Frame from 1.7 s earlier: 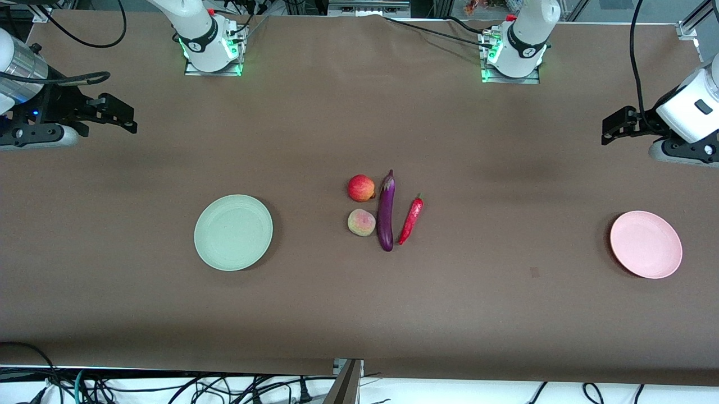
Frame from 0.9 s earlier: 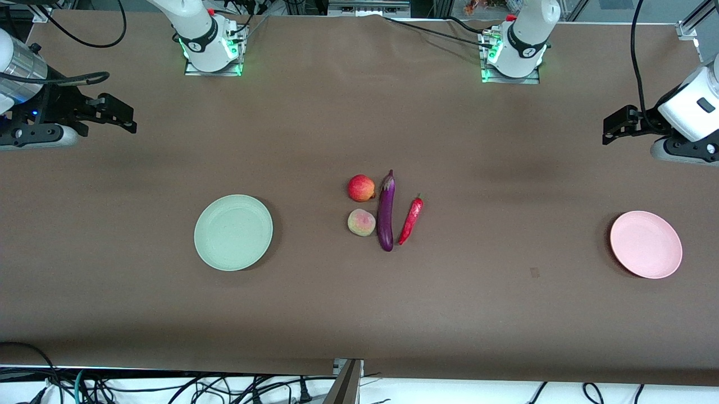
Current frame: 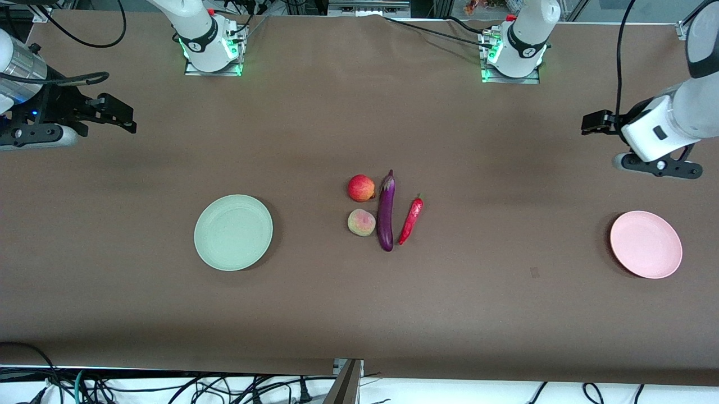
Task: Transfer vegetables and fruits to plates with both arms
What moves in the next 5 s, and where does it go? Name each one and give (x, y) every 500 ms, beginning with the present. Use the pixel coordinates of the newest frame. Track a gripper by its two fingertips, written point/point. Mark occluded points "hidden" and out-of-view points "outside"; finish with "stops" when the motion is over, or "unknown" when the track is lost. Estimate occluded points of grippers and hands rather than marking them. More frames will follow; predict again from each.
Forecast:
red chili pepper: (411, 220) (411, 220) (411, 220) (411, 220) (410, 219) (449, 216) (515, 216) (598, 229) (641, 241) (629, 239) (628, 238)
robot's left gripper: (585, 130)/(627, 137) (530, 156)/(567, 167) (442, 201)/(471, 216) (400, 208)/(426, 222) (404, 207)/(416, 215) (428, 213)/(436, 217) (509, 199)/(519, 200) (600, 215)/(611, 219) (642, 233)/(651, 237) (633, 236)/(657, 248) (614, 225)/(644, 245)
robot's right gripper: (89, 132)/(133, 129) (89, 132)/(133, 129) (89, 132)/(133, 129) (90, 134)/(134, 131) (97, 134)/(141, 130) (104, 150)/(147, 146) (158, 164)/(199, 156) (203, 166)/(241, 163) (307, 168)/(342, 168) (348, 181)/(379, 185) (353, 183)/(382, 187)

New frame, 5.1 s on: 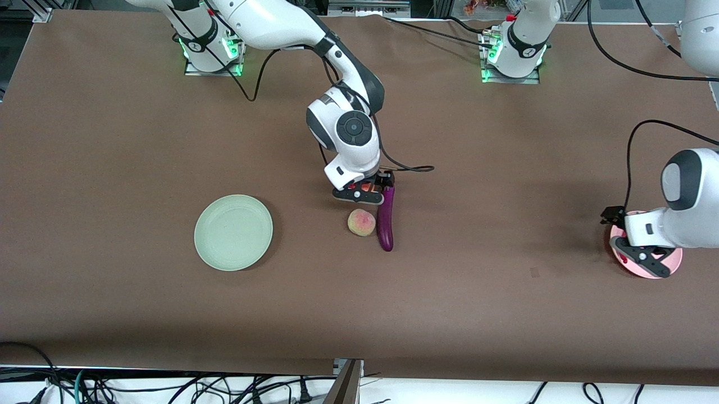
purple eggplant: (386, 212) (386, 212) (386, 212) (386, 212) (386, 212) (386, 212) (396, 215) (410, 221) (451, 223) (523, 222) (567, 228)
red pomegranate: (361, 187) (361, 187) (361, 187) (336, 197) (273, 216) (236, 231) (226, 234) (220, 234) stops
robot's left gripper: (604, 221)/(634, 242) (550, 217)/(579, 237) (499, 211)/(531, 224) (453, 211)/(484, 214) (388, 214)/(417, 212) (380, 206)/(408, 206) (374, 202)/(400, 203) (388, 207)/(399, 207) (437, 214)/(448, 213) (514, 213)/(526, 212) (611, 203)/(623, 206)
robot's right gripper: (352, 183)/(381, 187) (346, 184)/(375, 187) (349, 187)/(373, 190) (326, 193)/(352, 194) (254, 212)/(282, 208) (216, 230)/(243, 224) (207, 237)/(232, 229) (202, 239)/(232, 231) (248, 230)/(280, 229) (317, 223)/(348, 228) (337, 215)/(365, 224)

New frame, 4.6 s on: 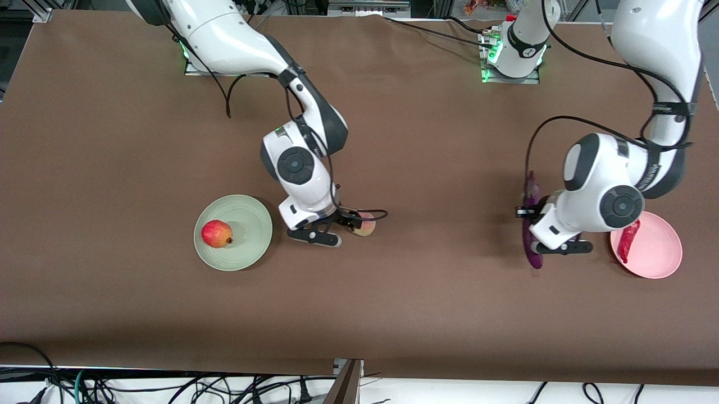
purple eggplant: (531, 222) (572, 229) (612, 236) (652, 243) (649, 241) stops
pale pink peach: (361, 222) (360, 223) (359, 224) (358, 224) (348, 230) (325, 232) (269, 234) (247, 232) stops
robot's left gripper: (524, 213)/(536, 212) (625, 201)/(638, 204) (659, 218)/(671, 223) (654, 228)/(671, 236) (651, 216)/(684, 237) (616, 193)/(655, 216) (575, 187)/(622, 205) (596, 172)/(643, 179) (595, 157)/(642, 162) (593, 150)/(640, 154) (591, 147)/(638, 151)
robot's right gripper: (322, 222)/(352, 228) (338, 214)/(366, 223) (347, 213)/(374, 221) (344, 220)/(369, 227) (339, 227)/(364, 234) (320, 234)/(343, 239) (262, 236)/(288, 235) (230, 240)/(254, 238) (228, 240)/(258, 237) (200, 221)/(236, 216) (130, 159)/(172, 152)

